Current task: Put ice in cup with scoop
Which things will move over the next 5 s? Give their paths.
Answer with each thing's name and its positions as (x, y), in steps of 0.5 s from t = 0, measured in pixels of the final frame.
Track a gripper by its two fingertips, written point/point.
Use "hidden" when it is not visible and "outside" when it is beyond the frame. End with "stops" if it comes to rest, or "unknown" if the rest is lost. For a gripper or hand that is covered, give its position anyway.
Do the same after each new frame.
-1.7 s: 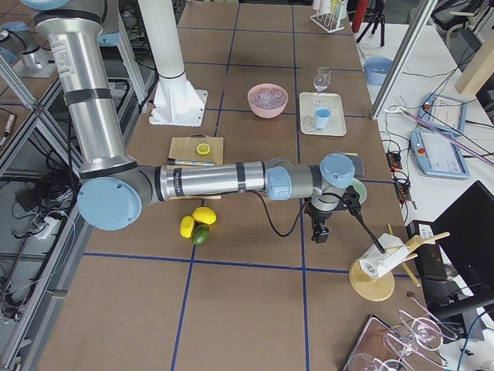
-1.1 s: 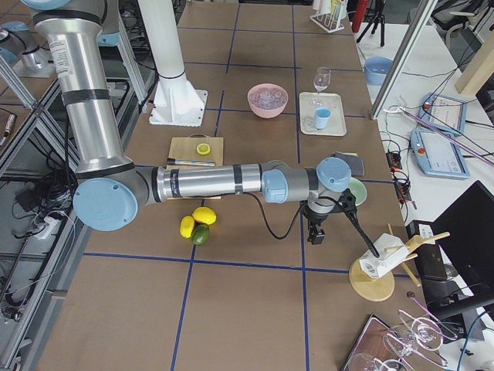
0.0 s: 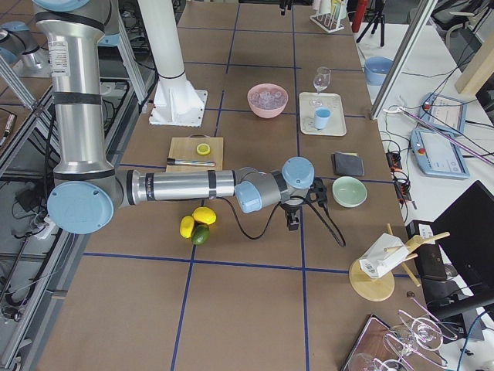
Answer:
metal scoop: hidden hidden hidden (265, 183) (265, 181) (266, 169) (267, 156) (269, 142) (269, 118) (269, 97) (264, 93)
robot's left gripper: (288, 15)/(282, 20) (288, 34)/(276, 36) (280, 51)/(266, 51) (281, 58)/(266, 57) (281, 58)/(266, 58) (281, 59)/(266, 58) (280, 63)/(265, 63) (273, 77)/(257, 76) (270, 82)/(255, 82) stops
robot's right gripper: (282, 197)/(286, 221) (261, 175)/(260, 197) (247, 165)/(244, 185) (242, 167)/(239, 185) (239, 171)/(237, 187) (237, 180)/(236, 186) (235, 168)/(236, 172) (238, 147)/(240, 151) (242, 124)/(244, 128) (246, 104)/(249, 108) (244, 98)/(247, 100)

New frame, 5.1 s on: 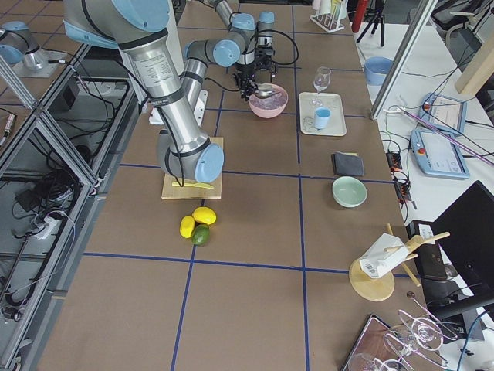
robot's right gripper: (243, 99)/(246, 101) (243, 100)/(246, 101) (246, 97)/(250, 98) (249, 93)/(253, 94) (251, 93)/(255, 94) (249, 96)/(253, 97) (247, 100)/(251, 101) (247, 106)/(252, 107) (245, 115)/(249, 116) stops

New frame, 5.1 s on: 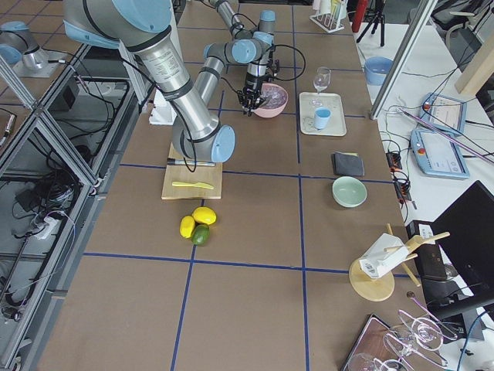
metal scoop: (260, 100) (262, 100) (263, 99) (265, 96) (267, 93) (270, 90) (275, 87) (283, 89) (293, 95) (303, 101) (306, 103)
robot's right gripper: (245, 115)/(249, 116) (245, 116)/(249, 118) (246, 115)/(250, 117) (246, 115)/(249, 117) (247, 114)/(250, 117) (247, 110)/(250, 112) (252, 106)/(255, 109) (266, 110)/(269, 113) (279, 111)/(281, 114) stops

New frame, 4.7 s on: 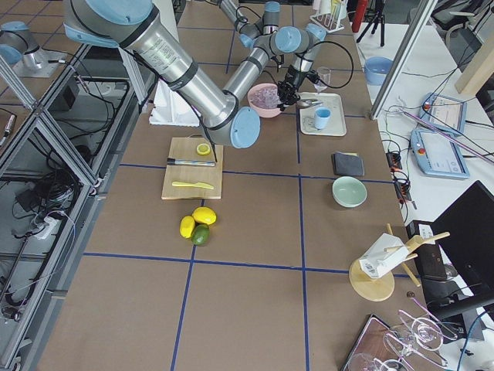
metal scoop: (306, 103) (306, 103) (306, 103) (304, 110) (301, 123) (298, 136) (291, 150) (278, 165) (269, 176) (267, 180) (266, 181)
robot's left gripper: (277, 74)/(261, 73) (277, 74)/(261, 74) (277, 74)/(261, 74) (277, 74)/(261, 74) (278, 73)/(262, 73) (286, 66)/(270, 67) (290, 59)/(274, 61) (290, 58)/(275, 59) (289, 57)/(274, 59) (288, 55)/(273, 56) (292, 50)/(277, 51)
robot's right gripper: (278, 108)/(281, 111) (278, 107)/(280, 109) (280, 106)/(283, 108) (282, 105)/(285, 107) (278, 113)/(281, 116) (267, 136)/(267, 139) (257, 158)/(257, 162) (242, 171)/(242, 175) (236, 177)/(236, 180) (236, 178)/(235, 185) (238, 163)/(236, 179)

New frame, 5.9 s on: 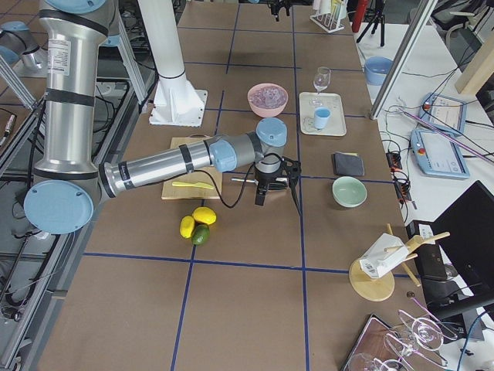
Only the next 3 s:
robot's left gripper: (287, 19)/(277, 24) (279, 9)/(273, 14) (278, 1)/(275, 7) outside/(276, 2) outside stops
robot's right gripper: (265, 180)/(259, 201) (269, 211)/(267, 235) (271, 218)/(269, 243) (272, 217)/(270, 243) (276, 212)/(275, 237) (277, 208)/(278, 232) (278, 203)/(279, 228)

